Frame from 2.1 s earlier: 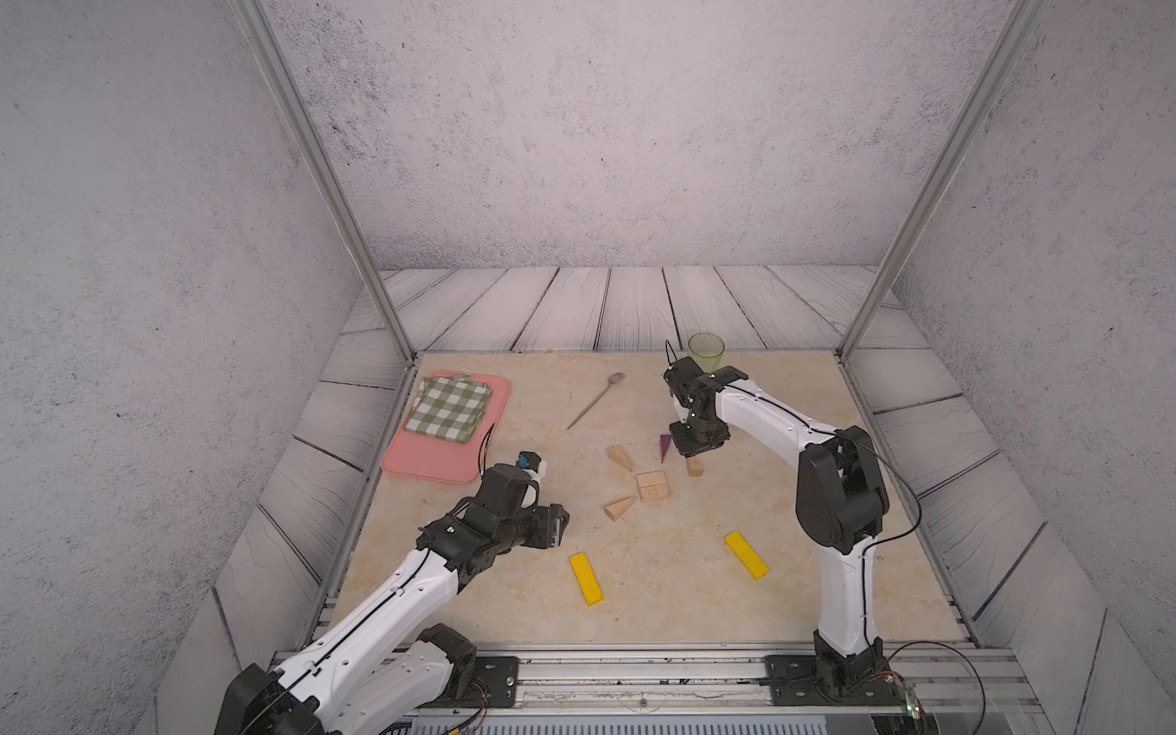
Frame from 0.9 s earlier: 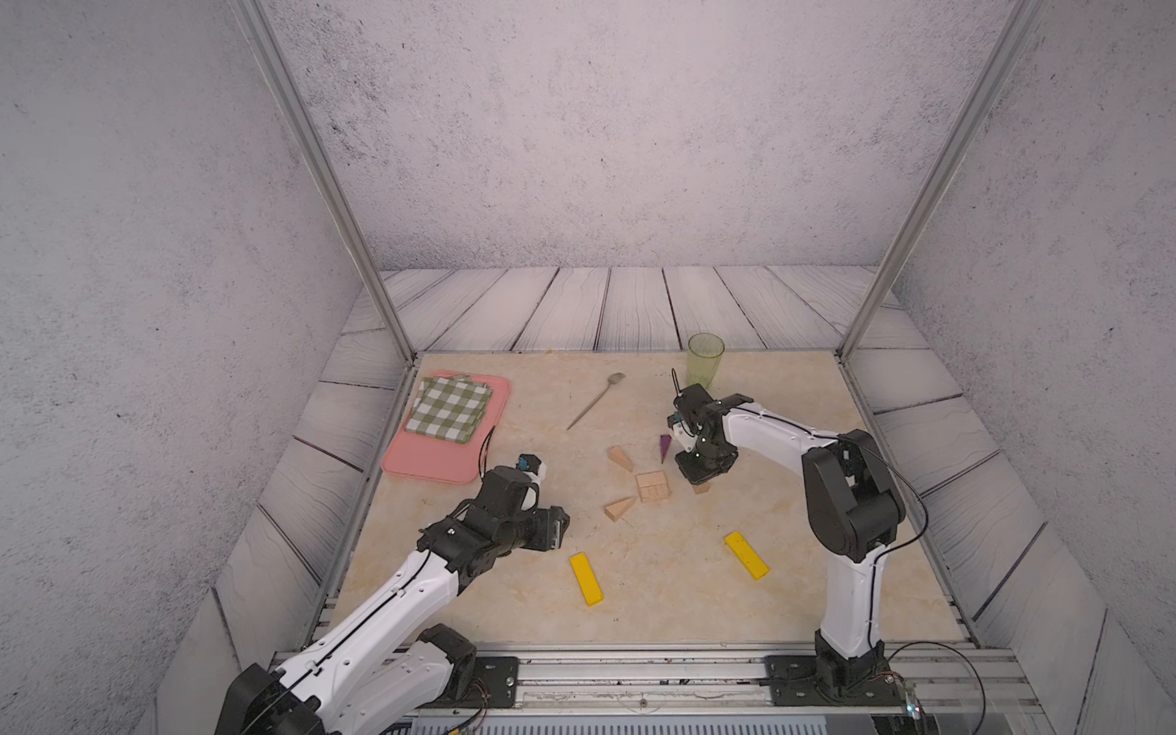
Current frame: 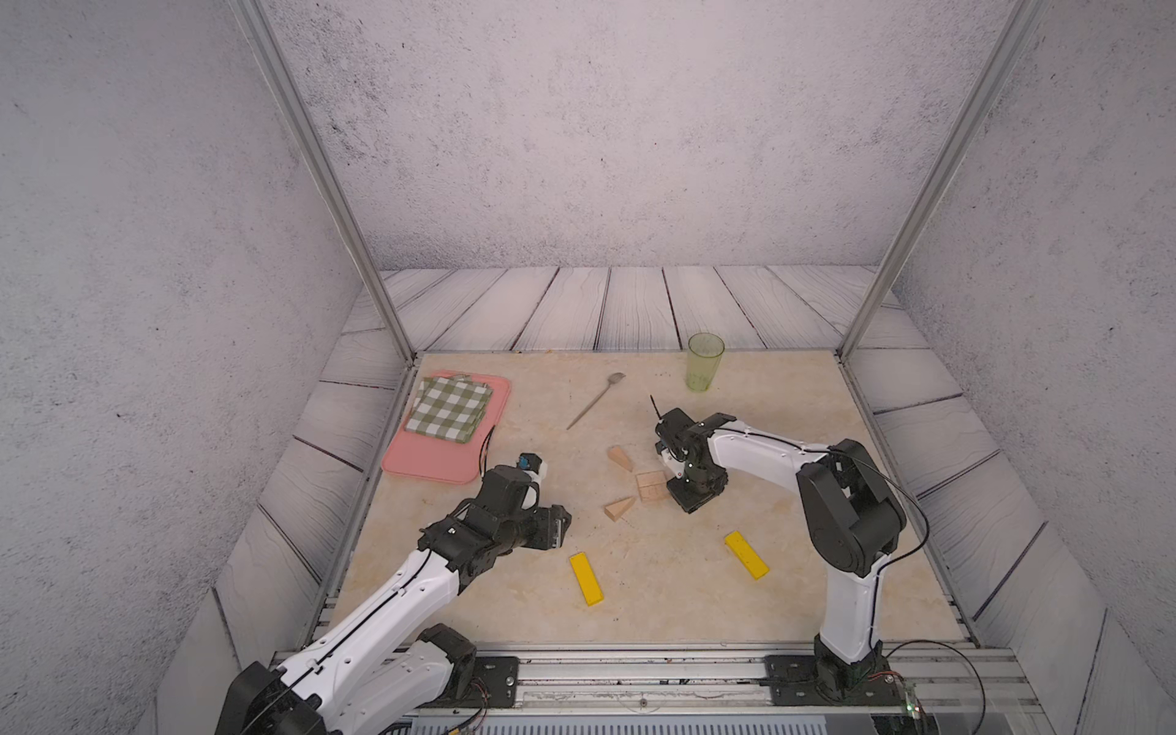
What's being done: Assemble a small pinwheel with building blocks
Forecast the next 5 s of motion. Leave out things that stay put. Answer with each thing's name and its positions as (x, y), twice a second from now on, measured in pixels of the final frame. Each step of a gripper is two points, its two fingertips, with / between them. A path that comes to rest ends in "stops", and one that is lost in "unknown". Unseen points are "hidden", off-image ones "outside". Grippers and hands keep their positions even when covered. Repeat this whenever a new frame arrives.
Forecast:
right gripper: (684, 502)/(696, 491) (685, 502)/(696, 491) (686, 502)/(697, 490) (688, 502)/(699, 489) (690, 502)/(702, 487) (689, 496)/(706, 477) (675, 447)/(696, 435) (654, 431)/(678, 423) (654, 435)/(679, 427) (654, 440)/(678, 433) (657, 447)/(677, 440)

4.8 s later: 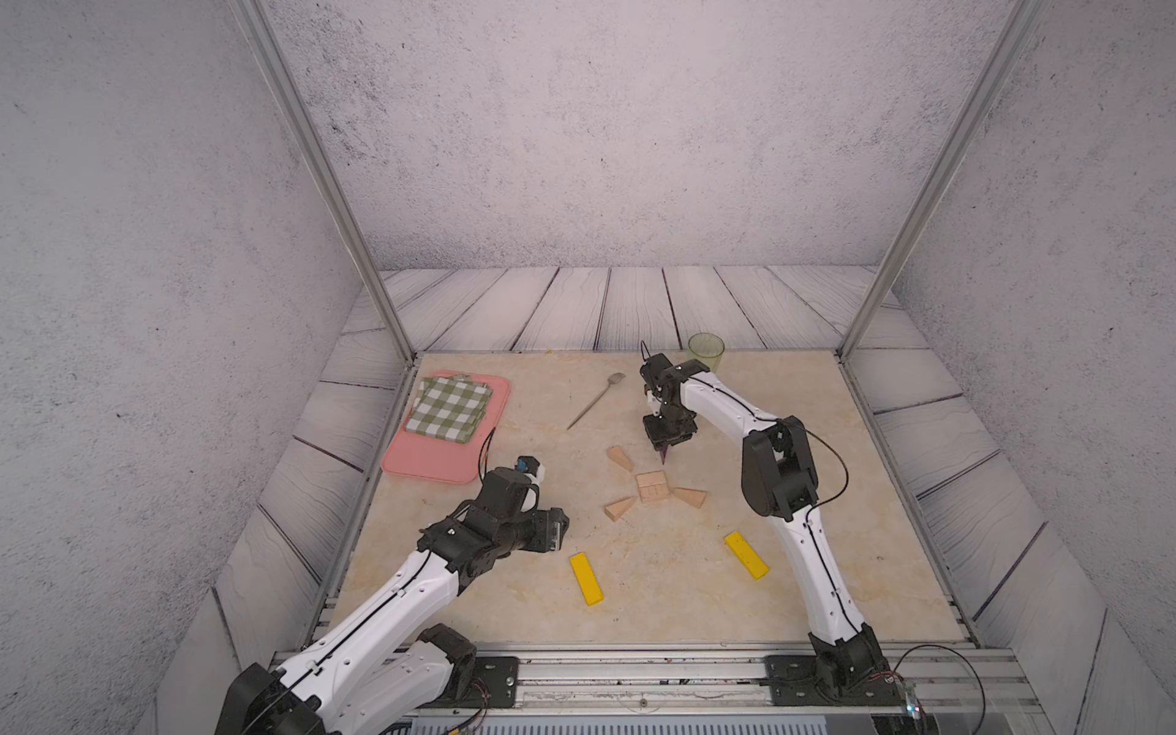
yellow rectangular block: (746, 555) (746, 555) (746, 555) (746, 555) (746, 555) (746, 555) (746, 555) (746, 555) (745, 555) (706, 543) (667, 530)
right gripper: (656, 447)/(678, 439) (658, 448)/(674, 443) (658, 450)/(673, 446) (658, 452)/(673, 448) (655, 452)/(675, 448) (679, 456)/(703, 452) (720, 507)/(749, 505) (735, 548)/(767, 545) (733, 554)/(759, 552) (695, 544)/(718, 541) (657, 532)/(678, 528)

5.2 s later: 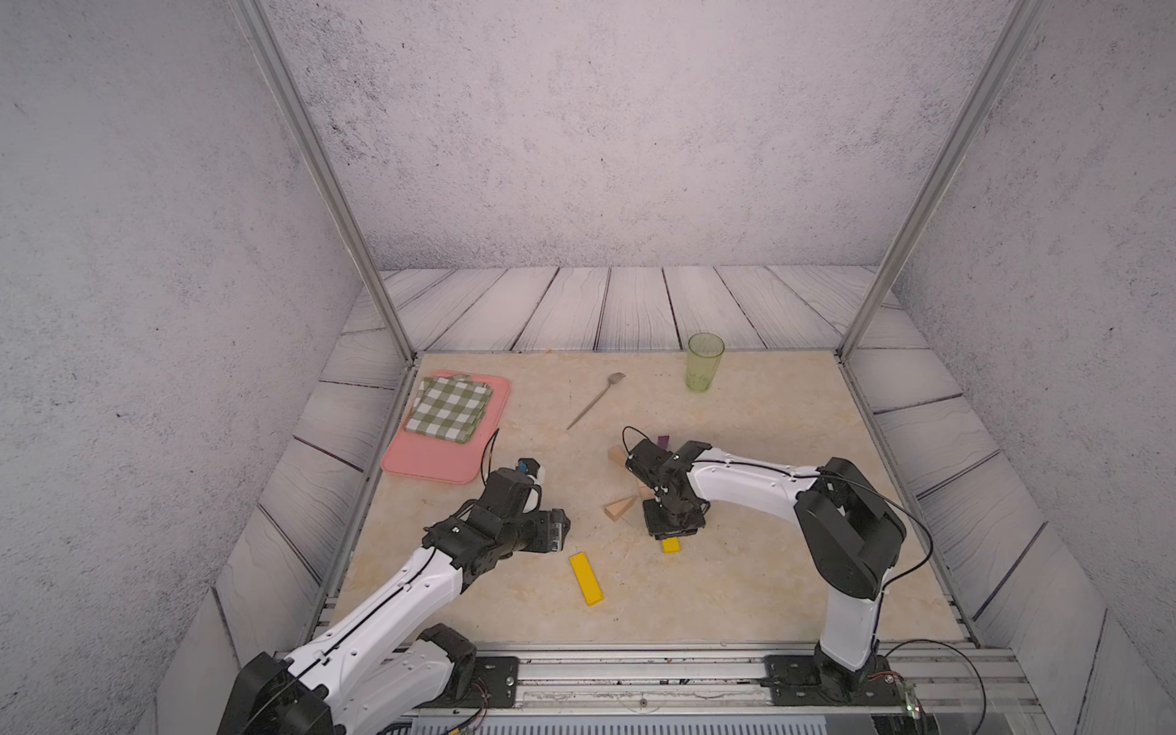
left gripper: (562, 516)/(559, 546) (562, 516)/(559, 546) (562, 516)/(559, 546) (562, 516)/(559, 546) (562, 516)/(559, 546) (562, 516)/(559, 546) (562, 516)/(559, 546) (560, 516)/(557, 545) (547, 512)/(546, 541) (513, 503)/(522, 529) (486, 502)/(499, 528)
right gripper: (656, 531)/(676, 527) (656, 532)/(676, 529) (653, 528)/(674, 524) (652, 526)/(674, 522) (652, 524)/(674, 520) (652, 522)/(674, 518) (652, 522)/(675, 518) (649, 520)/(677, 516) (640, 520)/(669, 513) (575, 573)/(601, 559) (571, 579)/(599, 565)

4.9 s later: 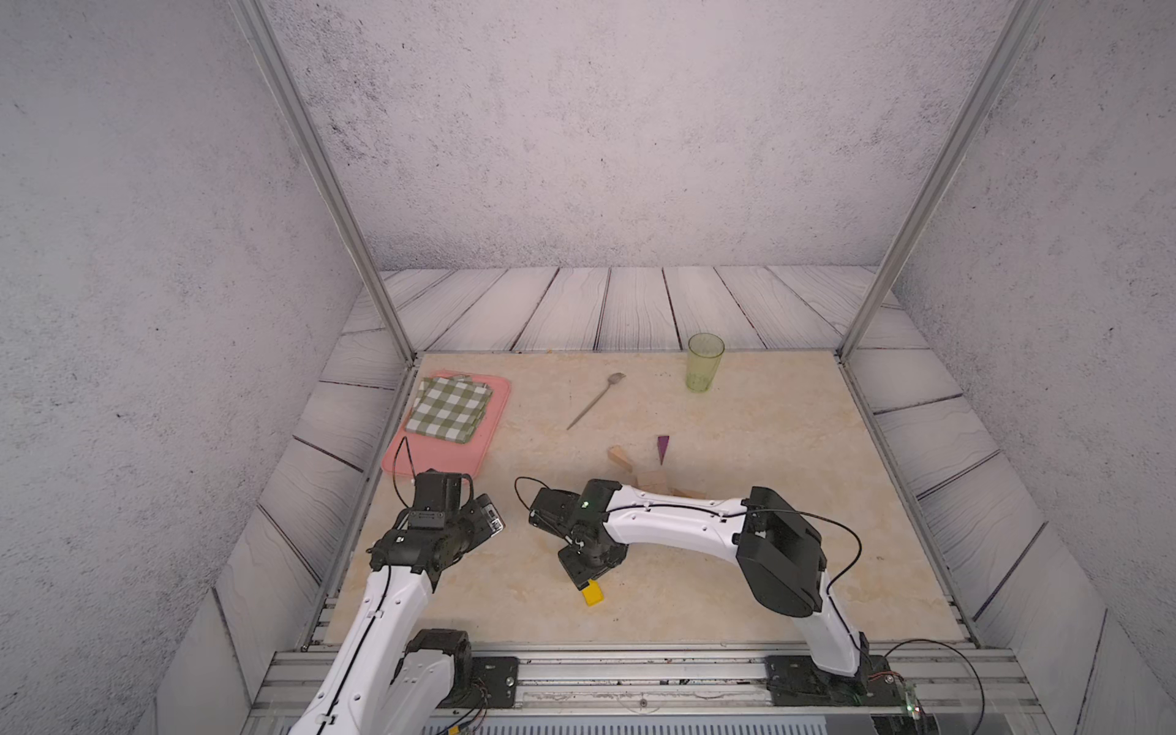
yellow rectangular block: (586, 577) (587, 577) (592, 577) (641, 574) (669, 577) (671, 571) stops
right gripper: (571, 579)/(599, 564) (572, 582)/(596, 572) (582, 582)/(603, 573) (630, 578)/(652, 570) (658, 579)/(680, 573) (660, 573)/(682, 570) stops

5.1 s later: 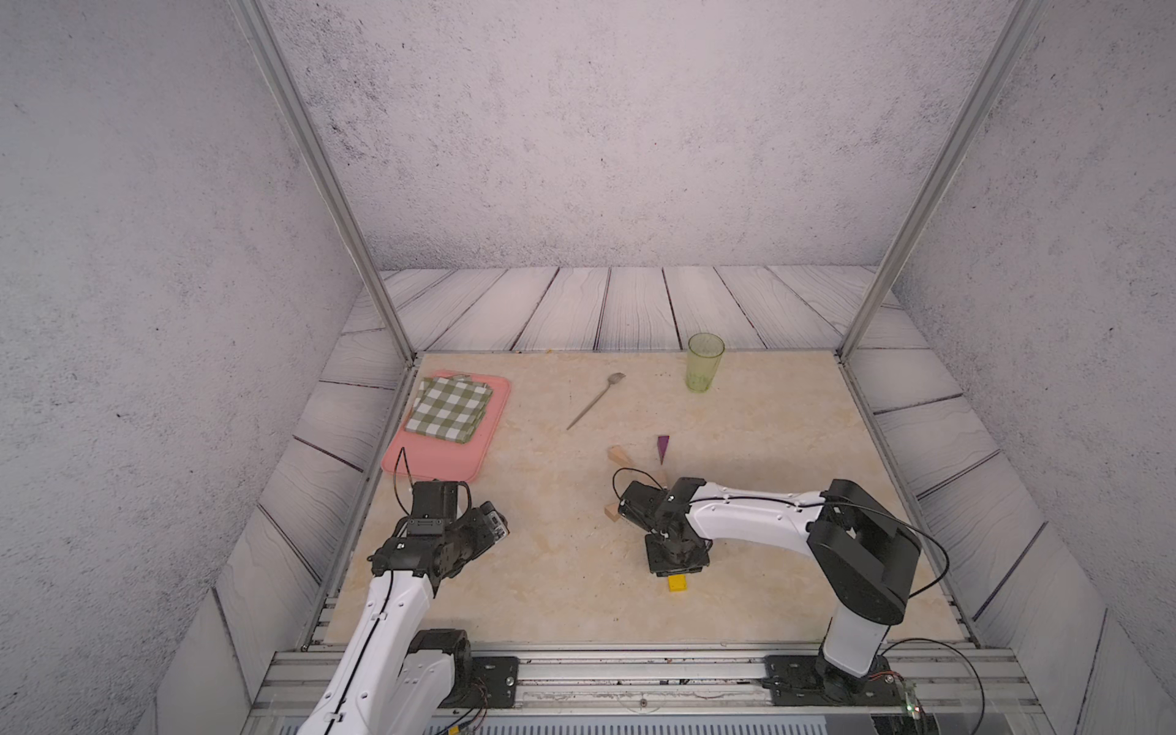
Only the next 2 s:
left gripper: (491, 509)/(503, 533) (491, 509)/(503, 533) (491, 509)/(503, 533) (492, 492)/(500, 518) (494, 476)/(497, 503)
right gripper: (661, 568)/(684, 564) (660, 566)/(684, 562) (656, 566)/(687, 562) (710, 519)/(726, 529) (765, 472)/(766, 495)

